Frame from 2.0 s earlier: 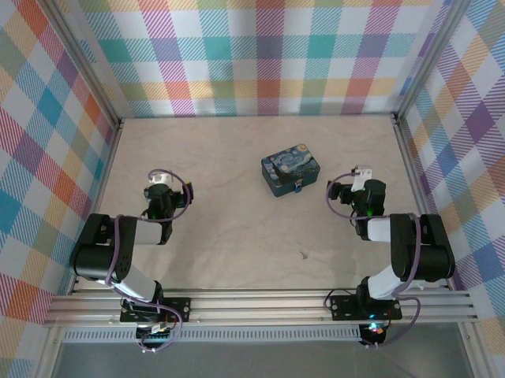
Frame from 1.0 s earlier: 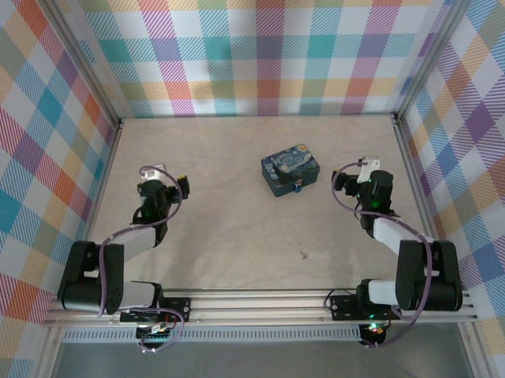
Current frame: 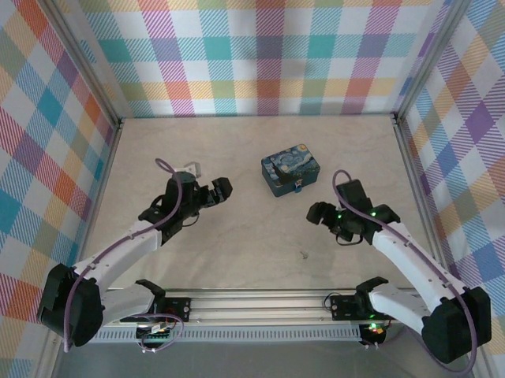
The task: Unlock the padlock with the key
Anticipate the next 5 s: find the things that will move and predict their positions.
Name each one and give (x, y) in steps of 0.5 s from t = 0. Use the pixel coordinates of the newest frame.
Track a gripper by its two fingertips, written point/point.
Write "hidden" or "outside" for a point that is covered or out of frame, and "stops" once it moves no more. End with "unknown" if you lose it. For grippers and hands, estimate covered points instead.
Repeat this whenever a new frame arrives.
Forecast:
small metal key: (304, 254) (304, 254) hidden hidden hidden hidden hidden (286, 197) (282, 192) (280, 191) (279, 187)
robot's left gripper: (205, 192)/(227, 184) (212, 196)/(234, 188) (211, 195)/(234, 188) (211, 195)/(234, 187) (211, 195)/(233, 188) (211, 195)/(233, 187) (234, 183)/(252, 180) (269, 182)/(280, 183) (277, 184)/(285, 185) (281, 184)/(281, 185) (275, 179)/(275, 179)
robot's right gripper: (311, 217)/(332, 228) (300, 252)/(319, 258) (299, 255)/(312, 259) (300, 255)/(310, 259) (303, 257)/(307, 258) (303, 255)/(304, 256) (291, 223)/(292, 223) (289, 197)/(290, 197) (282, 194)/(283, 194) (281, 193)/(283, 194) (292, 193)/(300, 195)

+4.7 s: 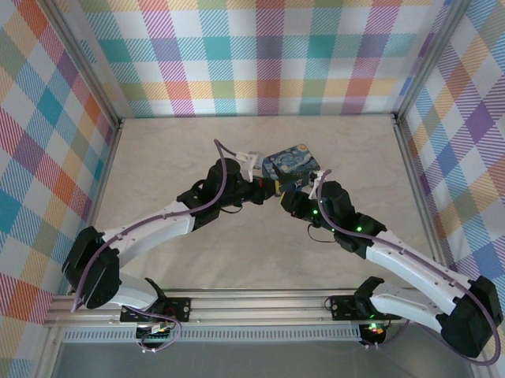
small metal key: (279, 191) (279, 187) (279, 191) (279, 191) (278, 192) (277, 192) (277, 192) (288, 196) (305, 202) hidden hidden
robot's left gripper: (278, 184)/(278, 184) (277, 179)/(277, 179) (279, 184)/(279, 184) (279, 184)/(279, 184) (279, 183)/(280, 184) (279, 183)/(280, 184) (279, 183)/(279, 183) (262, 171)/(276, 176) (268, 159)/(284, 161) (289, 169)/(305, 173) (282, 179)/(298, 184)
robot's right gripper: (282, 196)/(287, 198) (288, 193)/(296, 192) (281, 192)/(285, 189) (279, 192)/(281, 190) (277, 193)/(279, 192) (277, 193)/(278, 193) (277, 193)/(277, 193) (285, 197)/(286, 197) (314, 207)/(314, 207) (334, 213)/(335, 213) (335, 214)/(335, 214)

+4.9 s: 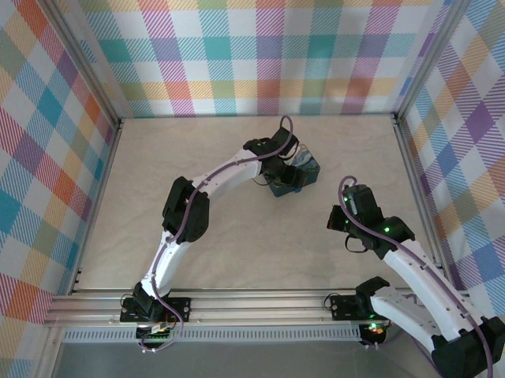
small metal key: hidden hidden hidden (309, 201) (290, 194) (271, 187) stops
blue Starry Night tin box: (290, 170) (286, 176) (276, 183) (269, 187) stops
small blue padlock: (298, 188) (289, 196) (270, 201) (257, 203) hidden hidden hidden hidden hidden hidden hidden
robot's left gripper: (283, 178)/(299, 183) (273, 183)/(290, 189) (250, 183)/(268, 187) (247, 181)/(265, 185) (237, 183)/(260, 186) (242, 196)/(260, 196) (248, 196)/(264, 196) (250, 199)/(263, 201) (250, 202)/(262, 205) (252, 202)/(263, 205) (257, 204)/(266, 206)
robot's right gripper: (335, 214)/(335, 214) (335, 214)/(335, 214) (326, 209)/(327, 210) (310, 207)/(311, 207) (286, 199)/(287, 199) (272, 191)/(273, 191) stops

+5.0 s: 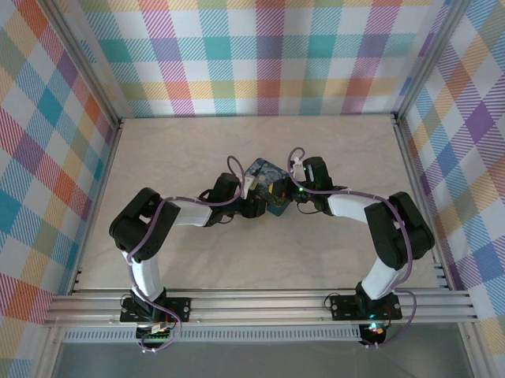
small metal key: (268, 186) (268, 186) (269, 185) (270, 185) (275, 178) (284, 193) (284, 206) (281, 218) (280, 215) (278, 212) (277, 209)
robot's left gripper: (257, 203)/(266, 206) (259, 205)/(266, 207) (260, 205)/(266, 207) (261, 204)/(267, 205) (263, 205)/(267, 205) (268, 203)/(271, 202) stops
robot's right gripper: (270, 189)/(271, 189) (271, 189)/(271, 189) (271, 189)/(271, 189) (271, 188)/(272, 188) (275, 182)/(276, 182) (289, 194)/(289, 194) (286, 215)/(286, 215) (282, 221)/(282, 221) (280, 218)/(281, 218) (280, 214)/(280, 214) (278, 211)/(278, 211)

